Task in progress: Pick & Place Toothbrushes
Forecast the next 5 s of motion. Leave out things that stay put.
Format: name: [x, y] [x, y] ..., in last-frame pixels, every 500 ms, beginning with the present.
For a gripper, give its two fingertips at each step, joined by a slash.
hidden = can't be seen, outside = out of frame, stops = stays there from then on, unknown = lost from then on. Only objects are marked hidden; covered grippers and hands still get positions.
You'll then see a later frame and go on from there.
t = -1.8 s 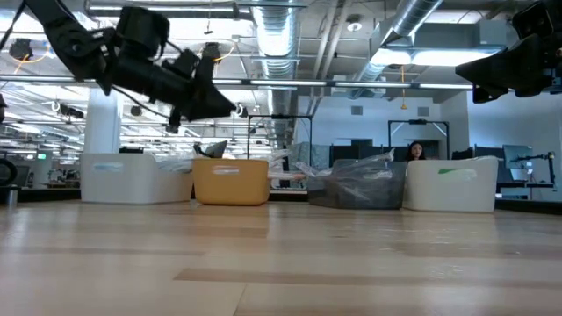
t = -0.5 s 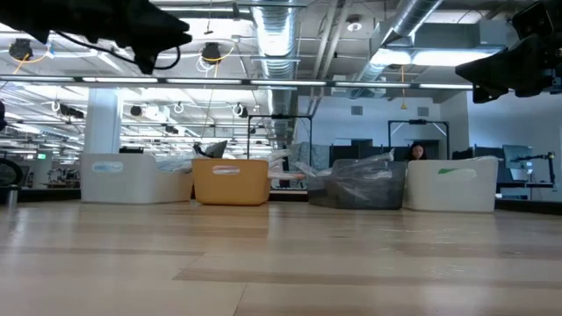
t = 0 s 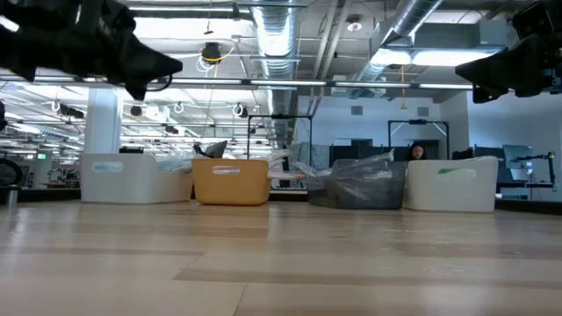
robot's left gripper: [182, 65]/[182, 65] [162, 68]/[162, 68] [153, 47]/[153, 47] [150, 30]/[150, 30] [128, 2]/[128, 2] [133, 46]/[133, 45] [133, 61]/[133, 61] [124, 35]/[124, 35] [118, 17]/[118, 17] stops

